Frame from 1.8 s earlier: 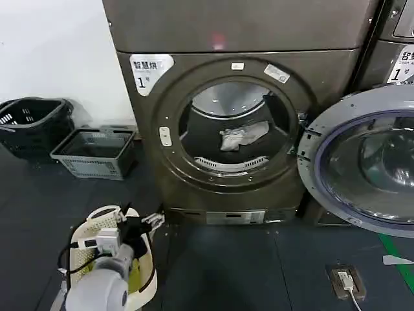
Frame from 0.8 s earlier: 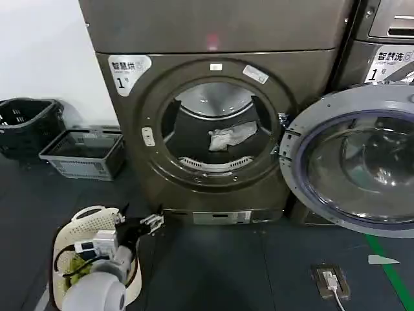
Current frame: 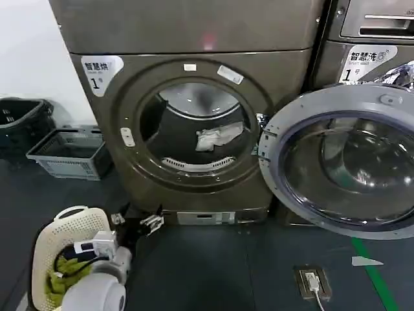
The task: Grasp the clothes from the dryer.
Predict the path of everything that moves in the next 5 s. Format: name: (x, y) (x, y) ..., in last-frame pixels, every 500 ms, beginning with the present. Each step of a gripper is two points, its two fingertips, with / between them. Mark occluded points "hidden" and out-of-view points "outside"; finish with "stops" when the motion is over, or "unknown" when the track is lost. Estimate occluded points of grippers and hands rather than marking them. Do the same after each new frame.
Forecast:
light gray cloth: (219, 136) (209, 137) (201, 138) (197, 138) (194, 140) (194, 143) (194, 148) (193, 154) (192, 162) (189, 169) (186, 178)

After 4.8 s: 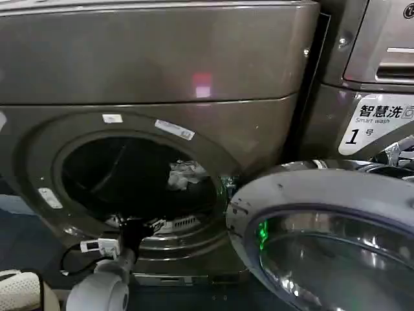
light gray cloth: (188, 174) (182, 185) (180, 190) stops
robot's left gripper: (136, 212)/(161, 213) (138, 210)/(163, 211) (143, 198)/(166, 199) (153, 178)/(174, 179) (157, 165)/(176, 166) (164, 154)/(182, 160) (176, 150)/(186, 165) (179, 166)/(180, 184) (177, 169)/(176, 187) (178, 173)/(177, 191) (188, 180)/(189, 197)

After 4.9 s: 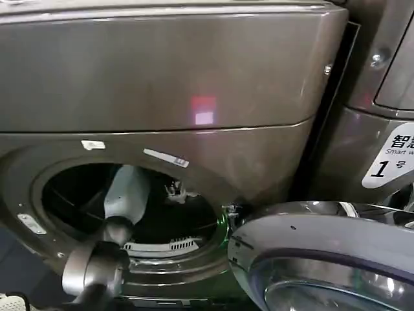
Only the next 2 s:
robot's left gripper: (186, 179)/(187, 196) (191, 190)/(191, 192) (188, 193)/(188, 193) (188, 166)/(188, 166) (179, 131)/(179, 131)

